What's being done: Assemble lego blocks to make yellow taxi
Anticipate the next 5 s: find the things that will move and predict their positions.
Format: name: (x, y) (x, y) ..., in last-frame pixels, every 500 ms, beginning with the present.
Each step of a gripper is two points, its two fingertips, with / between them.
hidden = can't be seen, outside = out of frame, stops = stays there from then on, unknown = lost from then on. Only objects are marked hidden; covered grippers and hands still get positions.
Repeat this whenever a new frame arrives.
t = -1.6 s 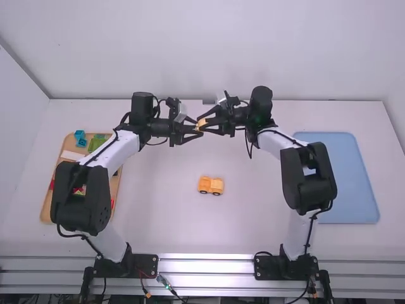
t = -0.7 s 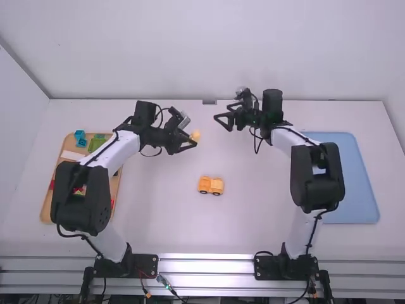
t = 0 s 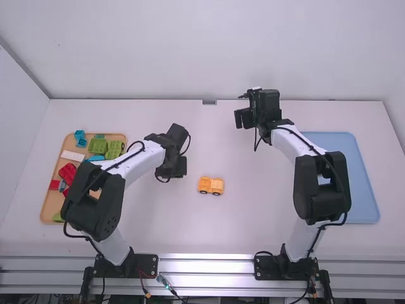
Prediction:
robot's left gripper: (173, 175)/(179, 175) (173, 187)/(175, 181) (178, 187)/(178, 181) (178, 198)/(178, 175) (169, 154)/(193, 146) (181, 130)/(191, 153) (175, 151)/(175, 176) (178, 169)/(181, 192) (176, 176)/(178, 194) (177, 183)/(178, 190) (178, 174)/(179, 180)
robot's right gripper: (235, 114)/(258, 107) (236, 114)/(258, 107) (236, 115)/(258, 108) (236, 115)/(259, 108) (236, 115)/(259, 109) (235, 116)/(257, 108) (228, 132)/(239, 116) (223, 156)/(224, 133) (223, 156)/(223, 133) (223, 156)/(223, 133) (223, 164)/(222, 140)

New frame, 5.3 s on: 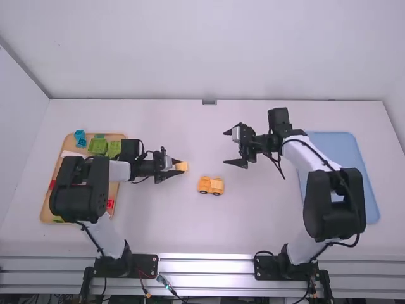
small yellow lego block: (181, 167) (200, 176) (201, 176) (203, 178) (206, 180) (207, 182) stops
robot's left gripper: (184, 164)/(185, 171) (202, 173)/(201, 180) (202, 173)/(202, 180) (208, 178)/(207, 185) (208, 179)/(207, 186) (208, 180)/(207, 187) (209, 180)/(207, 191) (205, 170)/(203, 185) (209, 182)/(209, 182) stops
robot's right gripper: (223, 162)/(224, 136) (213, 186)/(214, 161) (209, 195)/(212, 172) (211, 196)/(215, 176) (210, 191)/(212, 178) stops

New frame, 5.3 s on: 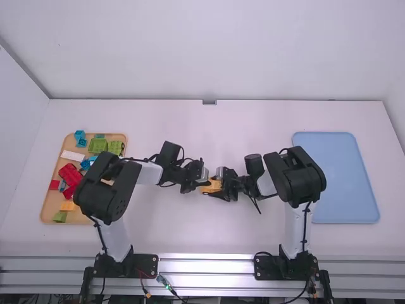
robot's left gripper: (210, 185)/(210, 185) (210, 184)/(210, 184) (185, 130)/(192, 160) (162, 127)/(177, 152) (154, 131)/(172, 150) (89, 179)/(111, 160) (68, 206)/(82, 180) (69, 218)/(78, 198) (67, 208)/(74, 193) (61, 208)/(67, 195) (65, 212)/(71, 198)
robot's right gripper: (209, 193)/(210, 180) (209, 193)/(210, 179) (208, 194)/(210, 179) (211, 181)/(217, 163) (227, 148)/(246, 131) (247, 126)/(271, 111) (248, 119)/(273, 103) stops

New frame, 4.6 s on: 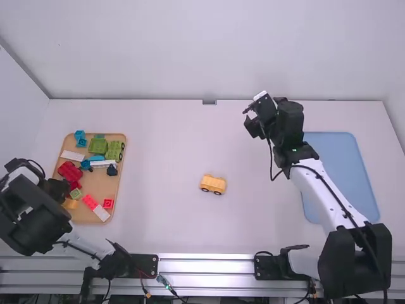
long orange-yellow lego brick: (69, 203) (69, 204) (69, 205) (69, 205) hidden (156, 153) (181, 173) (186, 180) stops
robot's left gripper: (62, 210)/(68, 196) (66, 213)/(72, 199) (69, 214)/(74, 202) (70, 210)/(73, 205) (67, 196)/(71, 190) (138, 160)/(144, 160) (185, 175)/(185, 181) (184, 178)/(183, 184) (184, 171)/(182, 194) (176, 147)/(177, 170) (188, 158)/(185, 182)
robot's right gripper: (248, 115)/(273, 98) (248, 117)/(272, 100) (248, 117)/(272, 100) (247, 117)/(272, 100) (248, 117)/(272, 100) (247, 120)/(271, 103) (246, 126)/(269, 109) (245, 127)/(267, 110) (243, 128)/(265, 110) (240, 131)/(261, 112) (224, 159)/(236, 135)

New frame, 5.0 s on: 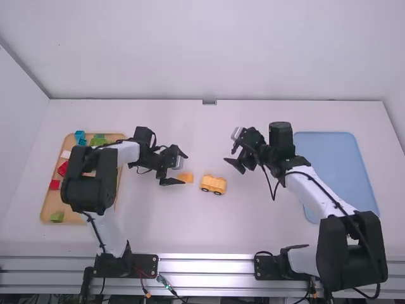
robot's left gripper: (188, 158)/(185, 182) (189, 167)/(187, 189) (190, 169)/(186, 191) (189, 170)/(186, 192) (187, 164)/(187, 186) (187, 171)/(187, 182) (188, 176)/(187, 183) (186, 175)/(186, 184) (185, 176)/(185, 181) (182, 173)/(182, 179) (185, 168)/(185, 175)
robot's right gripper: (224, 159)/(236, 135) (218, 180)/(227, 155) (218, 180)/(227, 156) (218, 179)/(227, 154) (218, 179)/(227, 154) (217, 178)/(227, 153) (217, 178)/(227, 153) (217, 178)/(227, 153) (217, 178)/(227, 153) (215, 185)/(222, 160) (216, 195)/(224, 170)

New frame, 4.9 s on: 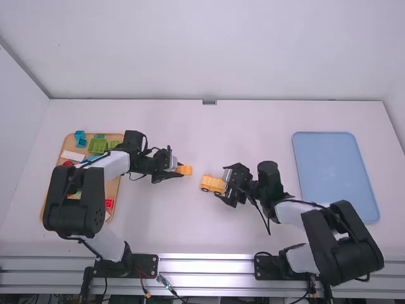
long orange-yellow lego brick: (184, 170) (192, 173) (200, 176) (202, 177) (202, 177) (203, 179) (206, 182) (207, 181) (207, 181) stops
robot's left gripper: (183, 167)/(183, 174) (199, 172)/(198, 179) (201, 173)/(200, 180) (200, 174)/(200, 181) (200, 177)/(199, 183) (203, 176)/(204, 183) (208, 180)/(208, 187) (208, 179)/(208, 186) (210, 179)/(210, 185) stops
robot's right gripper: (215, 194)/(223, 168) (211, 196)/(216, 173) (207, 193)/(211, 174) (210, 190)/(214, 177) stops

